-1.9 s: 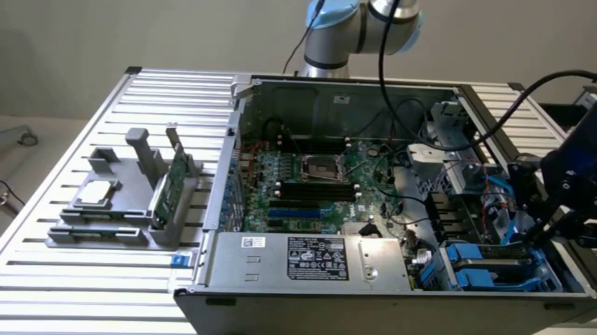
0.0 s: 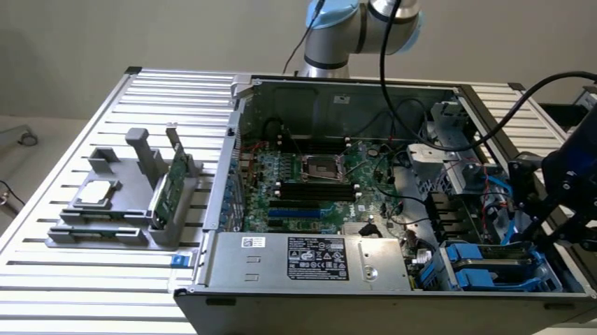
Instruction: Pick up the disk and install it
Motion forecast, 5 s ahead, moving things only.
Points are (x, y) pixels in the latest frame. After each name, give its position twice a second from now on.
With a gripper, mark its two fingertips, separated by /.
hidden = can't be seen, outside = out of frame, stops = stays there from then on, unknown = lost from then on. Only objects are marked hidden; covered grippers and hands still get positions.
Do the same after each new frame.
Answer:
gripper: (543, 247)/(528, 238) (541, 247)/(527, 238) (539, 245)/(525, 236) (537, 242)/(523, 233) (536, 244)/(522, 234) (535, 244)/(521, 235) (533, 242)/(520, 233) stops

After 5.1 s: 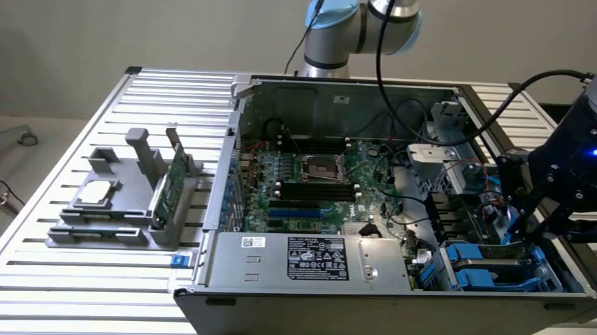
gripper: (530, 240)/(516, 231) (528, 240)/(515, 231) (524, 237)/(519, 233) (523, 237)/(518, 233) (522, 236)/(517, 232) (521, 229)/(516, 225) (520, 226)/(515, 222) (518, 226)/(513, 222) (516, 226)/(511, 222) stops

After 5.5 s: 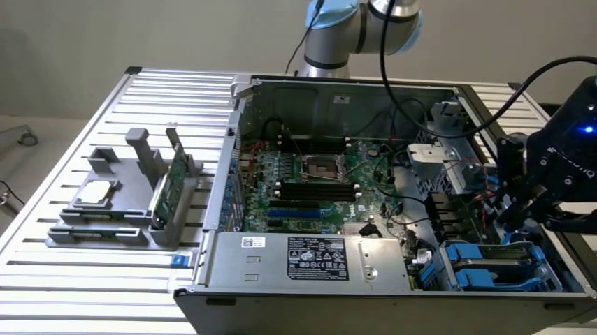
gripper: (512, 227)/(507, 223) (512, 229)/(508, 224) (513, 231)/(509, 226) (514, 233)/(510, 229) (515, 236)/(511, 231) (516, 240)/(513, 235) (514, 243)/(511, 239) (510, 247)/(507, 242) stops

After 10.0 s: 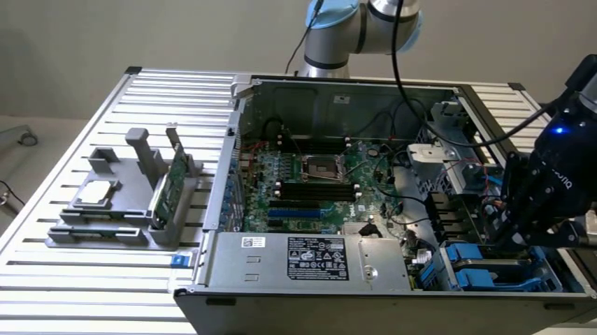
gripper: (506, 247)/(504, 243) (505, 247)/(503, 243) (506, 247)/(504, 242) (507, 247)/(505, 242) (507, 246)/(506, 242) (507, 247)/(505, 243) (505, 248)/(504, 244) (505, 248)/(503, 244) (505, 248)/(503, 244) (509, 251)/(504, 235) (512, 249)/(506, 230)

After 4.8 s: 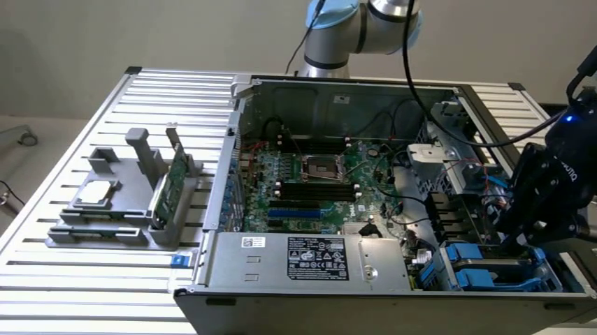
black drive power connector: (518, 248) (520, 246) (523, 244) (525, 242) (527, 240) stops
gripper: (511, 250)/(505, 232) (512, 248)/(506, 229) (511, 245)/(505, 226) (513, 241)/(507, 222) (513, 234)/(507, 215) (509, 222)/(503, 204) (511, 217)/(505, 200) (517, 219)/(511, 202) (523, 223)/(515, 206) stops

